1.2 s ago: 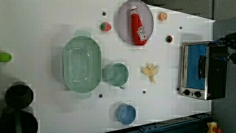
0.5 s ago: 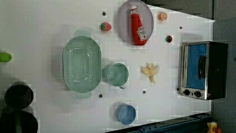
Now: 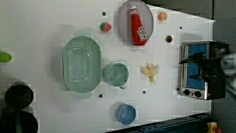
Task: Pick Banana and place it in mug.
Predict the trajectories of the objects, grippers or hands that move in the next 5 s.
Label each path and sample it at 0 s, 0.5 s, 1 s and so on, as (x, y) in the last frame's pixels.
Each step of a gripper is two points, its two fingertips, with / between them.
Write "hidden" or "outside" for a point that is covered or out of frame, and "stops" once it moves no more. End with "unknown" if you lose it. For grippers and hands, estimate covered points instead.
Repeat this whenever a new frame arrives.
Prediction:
peeled toy banana: (151, 72) (151, 72) (151, 72) (151, 72) (153, 72) (172, 71) (199, 68) (170, 74) (141, 81) (126, 81) (119, 77)
black two-finger gripper: (179, 63)/(188, 77) (160, 69)/(169, 81) (152, 65)/(160, 76) (146, 68)/(152, 77) (149, 69)/(152, 74) (167, 70)/(171, 76) (194, 66)/(198, 74) (165, 73)/(170, 80) (136, 80)/(141, 87) (122, 79)/(126, 87) (116, 73)/(122, 85)

